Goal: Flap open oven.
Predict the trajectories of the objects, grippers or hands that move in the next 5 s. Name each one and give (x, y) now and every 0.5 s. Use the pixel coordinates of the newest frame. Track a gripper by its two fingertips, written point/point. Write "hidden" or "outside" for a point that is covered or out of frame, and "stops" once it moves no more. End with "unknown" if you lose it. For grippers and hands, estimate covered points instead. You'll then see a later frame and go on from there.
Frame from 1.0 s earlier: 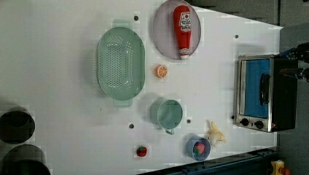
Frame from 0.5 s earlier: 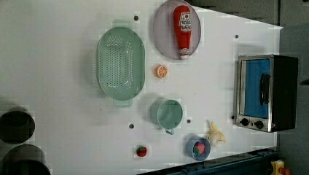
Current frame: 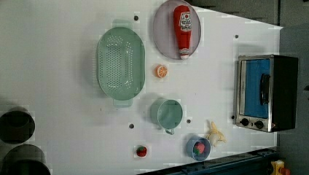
blue oven door with black handle: (255, 88) (255, 88) (255, 88) (255, 88) (255, 88) (255, 88) (255, 88) (255, 88) (253, 88) (244, 88) (233, 87)
robot gripper: (304, 89)/(308, 92) (293, 97)/(296, 99) (290, 99)/(292, 97) (289, 98)/(290, 96) (282, 95)/(282, 93) (272, 91)/(272, 90) (266, 91)/(267, 90) (264, 91)/(266, 91) (257, 90)/(259, 90) (240, 90)/(240, 89) (220, 91)/(216, 91)

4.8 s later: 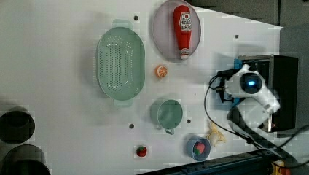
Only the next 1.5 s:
robot gripper: (225, 90)/(222, 89) (215, 92)/(208, 92) (225, 85)/(223, 87) (235, 78)/(238, 82)

